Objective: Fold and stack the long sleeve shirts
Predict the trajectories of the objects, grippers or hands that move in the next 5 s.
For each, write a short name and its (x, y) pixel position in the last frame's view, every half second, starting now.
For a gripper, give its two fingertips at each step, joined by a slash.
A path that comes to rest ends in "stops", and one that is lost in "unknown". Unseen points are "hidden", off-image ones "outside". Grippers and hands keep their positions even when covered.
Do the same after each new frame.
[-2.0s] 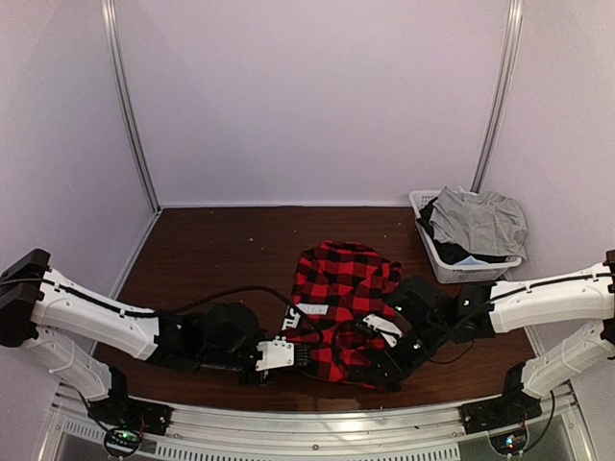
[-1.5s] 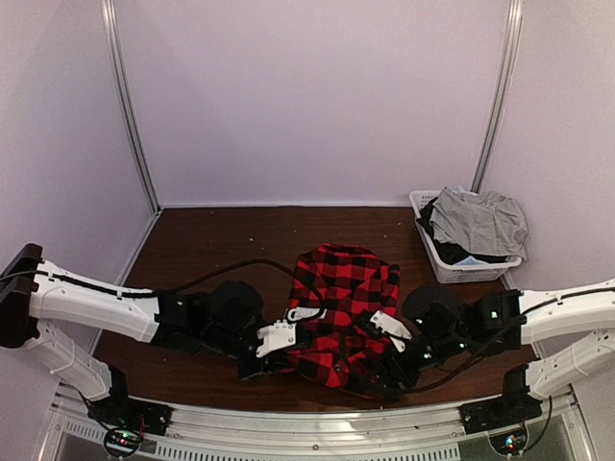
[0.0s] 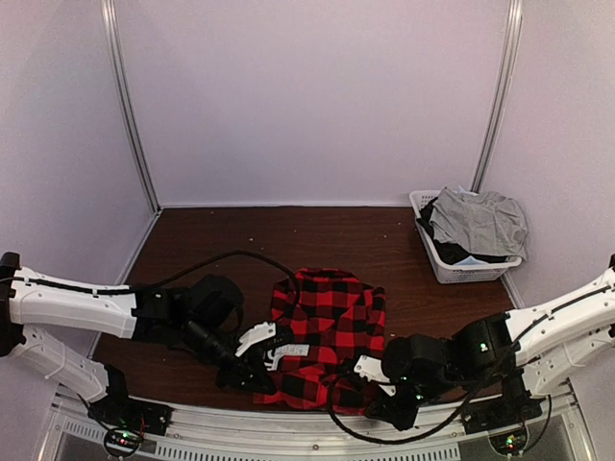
red and black plaid shirt: (326, 343) (327, 334) (328, 332) (327, 332) (326, 332) (324, 331) (320, 333) (322, 329) (327, 317) stops
robot's left gripper: (274, 390)/(274, 391) (281, 341)/(281, 342) (291, 314)/(291, 314) (292, 315)/(292, 316) (288, 315)/(288, 315) (274, 323)/(274, 323) (264, 343)/(264, 343) (274, 294)/(274, 294) (294, 275)/(294, 274) (295, 279)/(299, 277) (282, 295)/(290, 291)
robot's right gripper: (367, 417)/(367, 416) (367, 353)/(368, 352) (365, 335)/(382, 321) (364, 333)/(382, 319) (358, 350)/(367, 343) (358, 350)/(358, 350) (353, 377)/(353, 377) (359, 326)/(360, 326) (370, 308)/(372, 311) (367, 314)/(372, 319) (362, 313)/(369, 321)

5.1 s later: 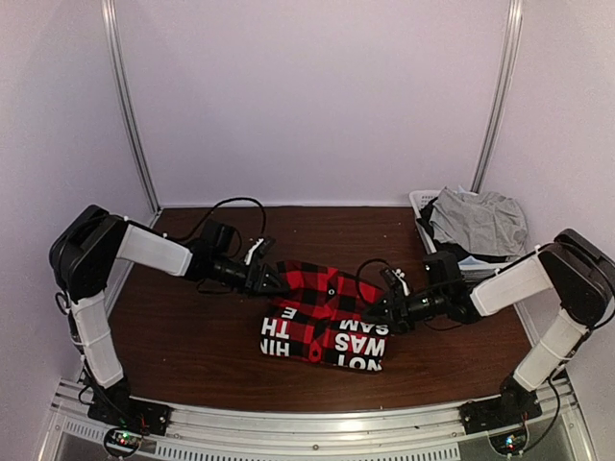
robot's left gripper: (281, 291)/(288, 288) (275, 292)/(285, 292) (284, 301)/(288, 303) (281, 298)/(281, 298) (274, 318)/(276, 318) (266, 289)/(280, 291) (290, 281)/(304, 287) (285, 302)/(301, 304) (285, 304)/(301, 306) (292, 302)/(306, 310) (286, 339)/(300, 351)
robot's right gripper: (361, 316)/(368, 324) (357, 319)/(364, 326) (357, 321)/(361, 326) (366, 323)/(366, 323) (370, 339)/(375, 341) (376, 305)/(388, 308) (362, 303)/(376, 305) (352, 320)/(366, 321) (354, 312)/(369, 311) (337, 298)/(351, 297) (341, 302)/(354, 302)

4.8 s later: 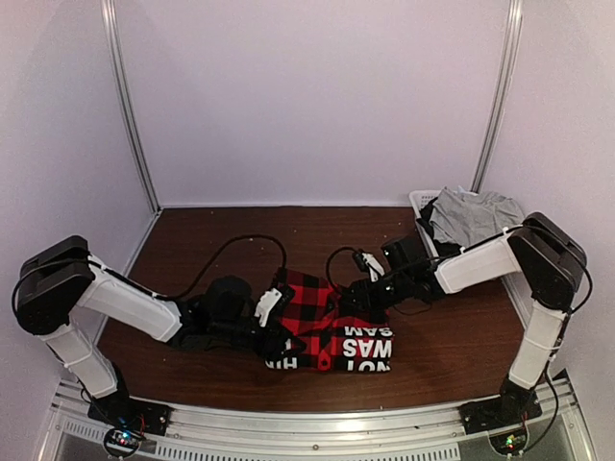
red and black plaid shirt: (328, 324) (328, 325) (327, 325) (327, 326) (327, 325) (327, 325) (327, 327) (326, 332) (327, 337) stops
robot's left gripper: (292, 335)/(305, 346) (284, 329)/(300, 344) (267, 269)/(287, 279) (270, 263)/(291, 275) (279, 280)/(294, 293) (289, 293)/(289, 293) (289, 301)/(289, 301) (303, 302)/(303, 302) (287, 313)/(288, 312) (282, 323)/(283, 322) (280, 319)/(285, 315)
robot's right gripper: (340, 302)/(354, 301) (344, 291)/(358, 290) (328, 333)/(342, 325) (332, 353)/(345, 345) (330, 357)/(343, 350) (330, 358)/(343, 351) (330, 357)/(344, 350) (333, 342)/(346, 334) (339, 346)/(353, 338) (351, 329)/(370, 323) (358, 307)/(378, 303)

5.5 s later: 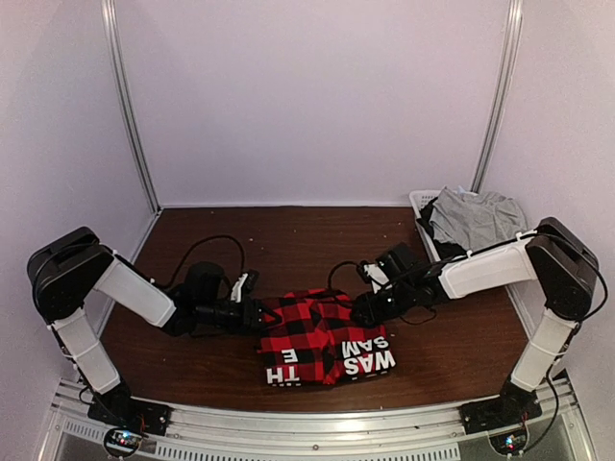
red and black plaid shirt: (326, 339) (327, 338) (332, 335) (333, 335) (332, 336) (332, 337) (332, 337) (332, 336) (329, 335) (336, 334) (401, 242)
robot's left gripper: (274, 322)/(281, 319) (279, 319)/(280, 319) (294, 303)/(295, 303) (289, 312)/(294, 311) (272, 283)/(290, 284) (298, 347)/(313, 360) (294, 354)/(308, 369) (294, 352)/(309, 367) (286, 346)/(302, 361) (280, 334)/(299, 354) (234, 275)/(261, 286)
robot's right gripper: (350, 317)/(366, 314) (361, 310)/(362, 310) (383, 303)/(383, 303) (376, 316)/(386, 315) (363, 295)/(395, 287) (328, 280)/(352, 271) (325, 297)/(341, 290) (333, 293)/(344, 292) (335, 315)/(340, 314) (341, 324)/(342, 324) (399, 214)/(403, 213)

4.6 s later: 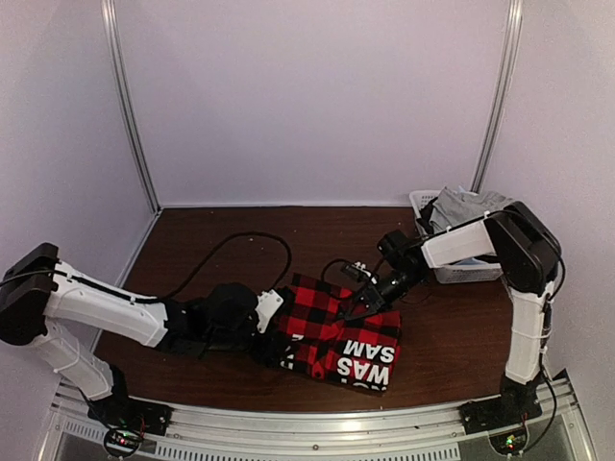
red and black plaid shirt: (337, 333) (411, 228) (356, 314) (313, 331) (310, 335) (310, 334) (307, 335) (302, 337) stops
robot's left gripper: (277, 326)/(298, 347) (228, 273)/(256, 283) (207, 266)/(236, 271) (192, 264)/(221, 268) (209, 292)/(233, 293) (233, 323)/(250, 319) (251, 323)/(263, 319) (270, 283)/(281, 282) (242, 255)/(261, 255) (233, 290)/(253, 291) (229, 319)/(251, 319)
robot's right gripper: (347, 318)/(348, 318) (399, 211)/(404, 210) (331, 291)/(335, 287) (266, 351)/(299, 321) (289, 311)/(327, 291) (326, 298)/(357, 292) (336, 330)/(359, 327) (313, 371)/(336, 363) (329, 325)/(362, 315) (318, 300)/(347, 288) (324, 303)/(348, 294)

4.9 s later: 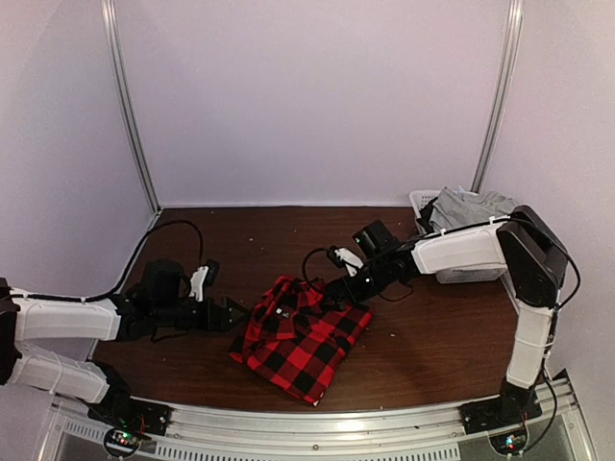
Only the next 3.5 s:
red and black plaid shirt: (301, 337) (301, 337) (319, 330) (329, 322) (312, 323) (299, 324) stops
robot's left gripper: (227, 313)/(249, 314) (227, 333)/(249, 332) (231, 311)/(255, 310) (254, 315)/(275, 312) (261, 311)/(276, 310) (237, 296)/(257, 296) (220, 256)/(251, 259) (176, 215)/(211, 215)
robot's right gripper: (323, 305)/(348, 295) (325, 302)/(338, 298) (357, 299)/(357, 300) (381, 296)/(382, 296) (347, 315)/(352, 318) (338, 318)/(350, 322) (361, 272)/(392, 275) (408, 221)/(447, 223)

